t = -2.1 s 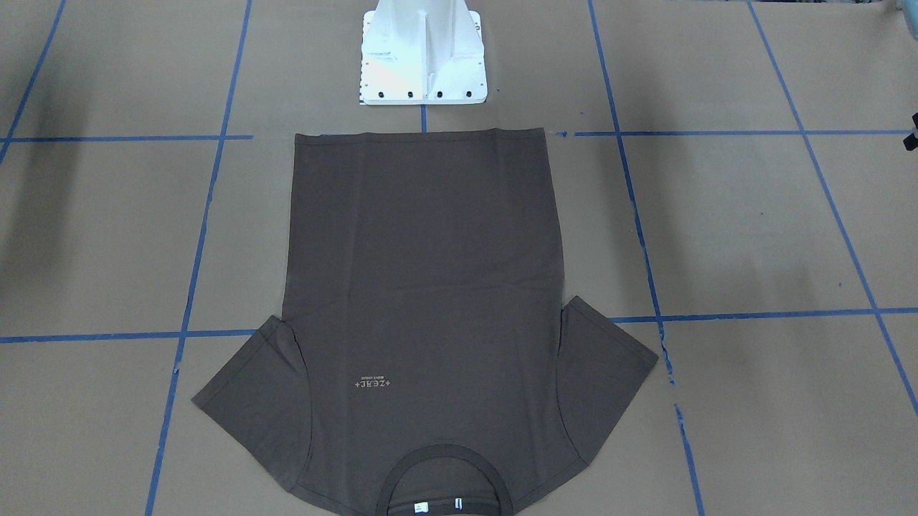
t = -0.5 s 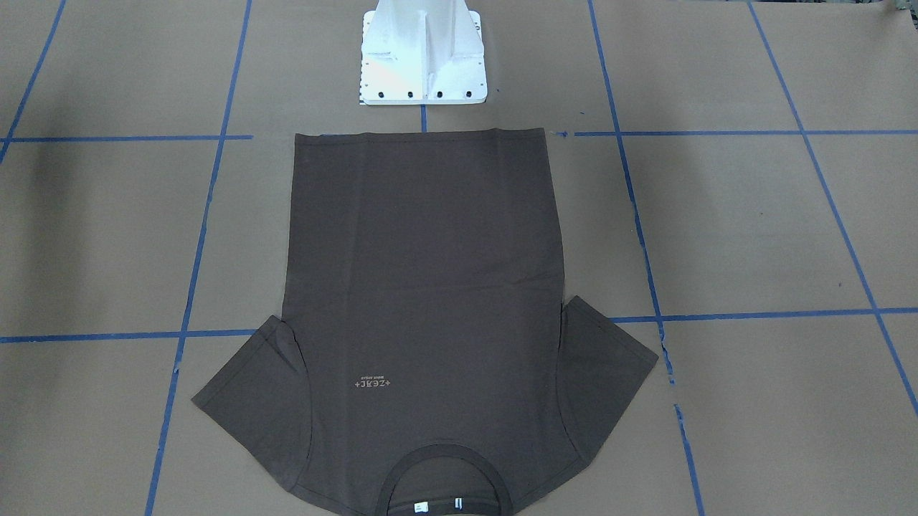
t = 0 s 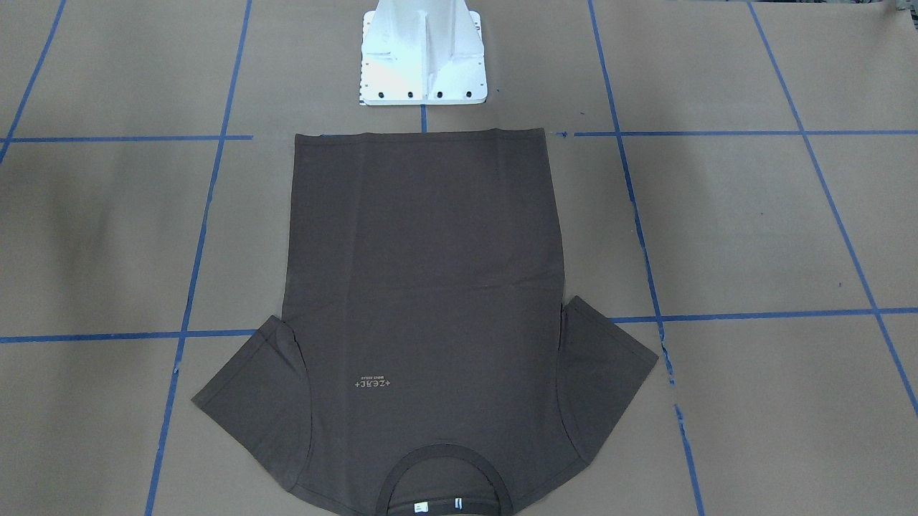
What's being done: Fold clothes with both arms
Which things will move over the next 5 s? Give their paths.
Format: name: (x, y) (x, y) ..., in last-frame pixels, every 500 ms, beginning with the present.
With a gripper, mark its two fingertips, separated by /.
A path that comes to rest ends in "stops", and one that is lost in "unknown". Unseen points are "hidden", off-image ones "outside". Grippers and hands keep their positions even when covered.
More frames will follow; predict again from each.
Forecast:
robot's right gripper: outside (155, 367)/(104, 376) (213, 389)/(172, 393) (219, 402)/(183, 404) (220, 399)/(185, 402) (220, 398)/(187, 401) (209, 401)/(206, 401) (238, 398)/(236, 399) (313, 382)/(311, 382) (339, 378)/(328, 377) (358, 377)/(299, 377)

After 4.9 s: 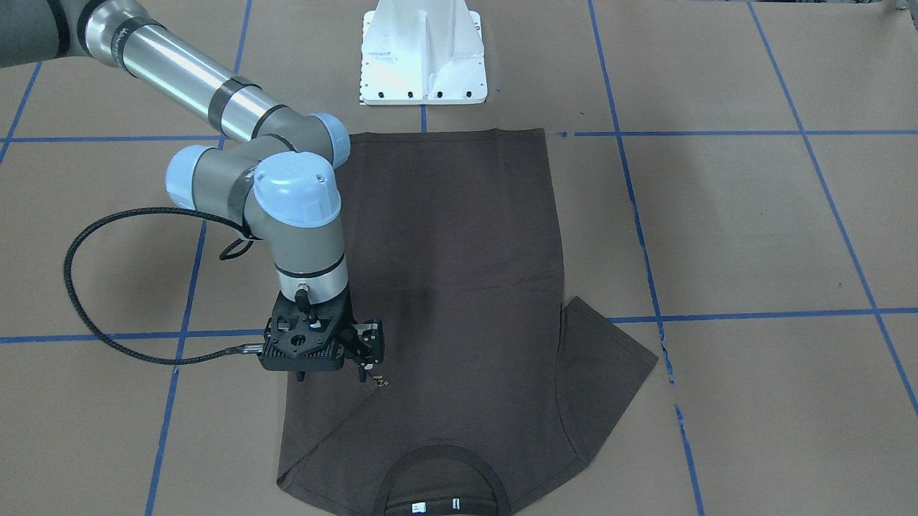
robot's left gripper: outside (904, 260)/(837, 237) (777, 301)/(744, 295) (680, 346)/(663, 348) (672, 369)/(656, 371) (668, 372)/(652, 374) (667, 370)/(649, 371) (665, 366)/(646, 368) stops
robot's right gripper: (362, 377)/(308, 376) (283, 350)/(212, 360) (195, 320)/(120, 338) (174, 316)/(99, 335) (173, 317)/(98, 335) (172, 318)/(98, 336) (171, 318)/(96, 336) stops

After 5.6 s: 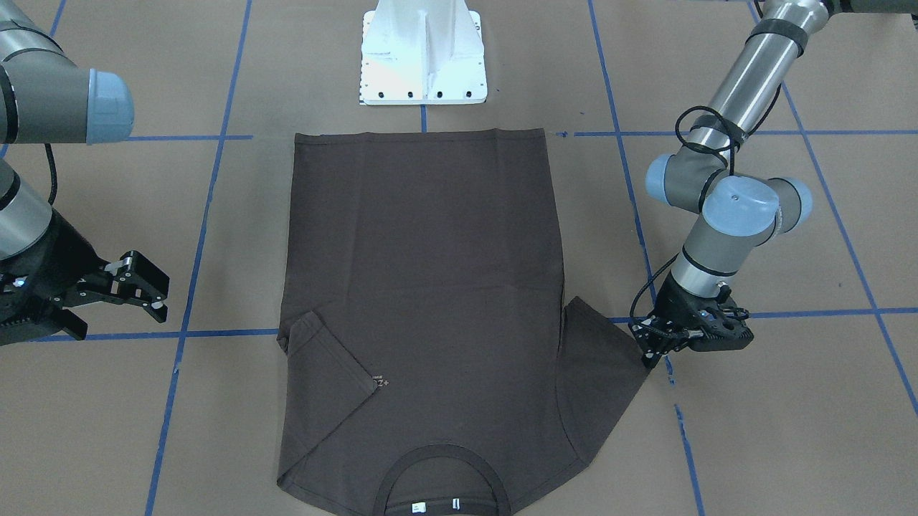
robot's left gripper: (647, 363)/(647, 363) (655, 361)/(644, 361) (663, 360)/(641, 359) (662, 360)/(642, 360) (651, 360)/(650, 360) (636, 357)/(636, 357) (572, 344)/(571, 344) (535, 358)/(535, 358) (511, 351)/(508, 351) (509, 319)/(470, 323) (524, 287)/(472, 288)
robot's right gripper: (164, 317)/(90, 333) (163, 316)/(89, 333) (163, 315)/(89, 332) (161, 313)/(87, 330) (160, 311)/(87, 328) (160, 310)/(87, 327) (160, 311)/(87, 327) (160, 311)/(86, 327) (156, 311)/(81, 327) (174, 291)/(101, 310) (219, 258)/(150, 283)

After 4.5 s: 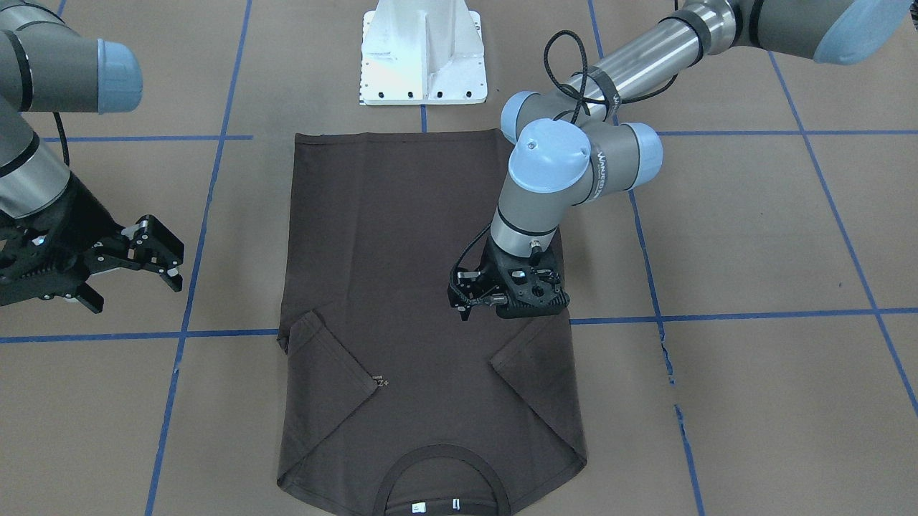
robot's left gripper: (510, 317)/(469, 320) (524, 286)/(472, 287) (518, 249)/(465, 237) (513, 194)/(465, 181) (519, 160)/(480, 155) (538, 153)/(507, 151) (545, 139)/(515, 138) (539, 129)/(512, 129) (540, 129)/(513, 129) (547, 131)/(520, 131) (545, 132)/(522, 131)
robot's right gripper: (177, 289)/(104, 309) (221, 257)/(152, 282) (239, 247)/(175, 263) (290, 183)/(238, 188) (313, 143)/(272, 146) (315, 134)/(274, 137) stops

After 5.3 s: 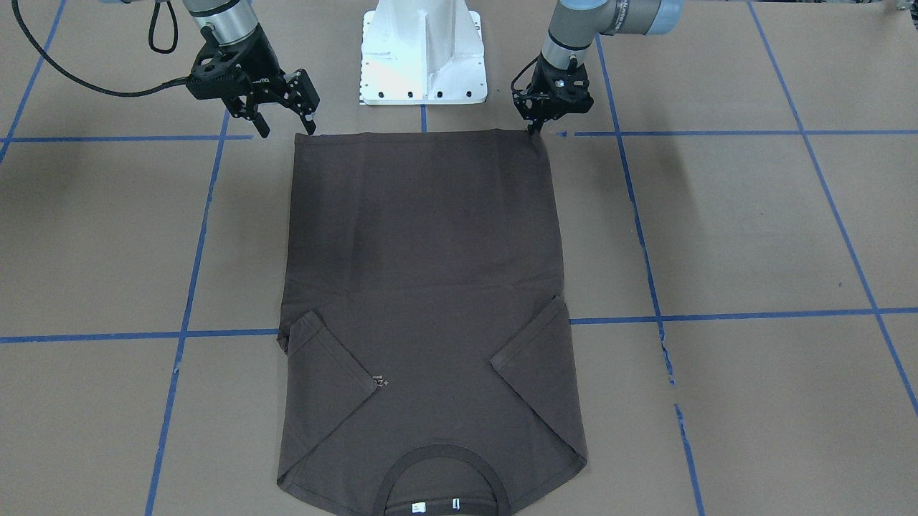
dark brown T-shirt: (427, 324) (427, 324) (427, 324) (427, 323) (427, 323) (427, 322) (427, 322) (427, 322) (427, 322) (425, 303) (420, 264)
robot's left gripper: (537, 132)/(528, 132) (531, 130)/(530, 130) (525, 114)/(524, 114) (520, 109)/(519, 109) (520, 109)/(519, 109) (520, 109)/(519, 109) (520, 108)/(519, 108) (519, 108)/(518, 108) (519, 108)/(518, 108) (519, 108)/(518, 108) (520, 87)/(519, 87)
robot's right gripper: (312, 133)/(270, 136) (307, 135)/(267, 137) (315, 133)/(289, 131) (315, 137)/(292, 133) (311, 143)/(288, 139) (308, 147)/(286, 142) (308, 147)/(290, 143) (308, 144)/(291, 141) (308, 143)/(293, 141) (299, 144)/(298, 144) (294, 99)/(293, 99)

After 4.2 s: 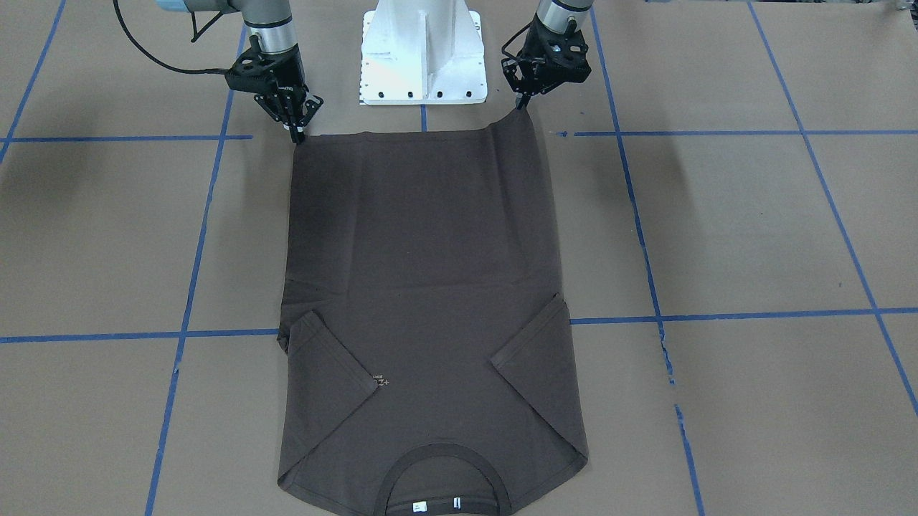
dark brown T-shirt: (427, 322) (422, 284) (417, 245) (414, 224) (416, 255) (419, 286) (421, 303) stops
robot's left gripper: (519, 108)/(518, 108) (518, 106)/(517, 106) (528, 47)/(527, 47) (541, 53)/(540, 52) (566, 155)/(565, 155) (579, 246)/(578, 246) (583, 308)/(581, 308) (583, 343)/(581, 343) (592, 347)/(573, 346) (619, 289)/(566, 279) (585, 231)/(539, 222)
robot's right gripper: (300, 143)/(299, 143) (299, 135)/(298, 135) (278, 51)/(277, 51) (269, 41)/(267, 41) (272, 131)/(270, 131) (263, 229)/(262, 229) (259, 301)/(258, 301) (267, 334)/(266, 334) (268, 339)/(261, 337) (295, 323)/(242, 316) (300, 313)/(242, 307)

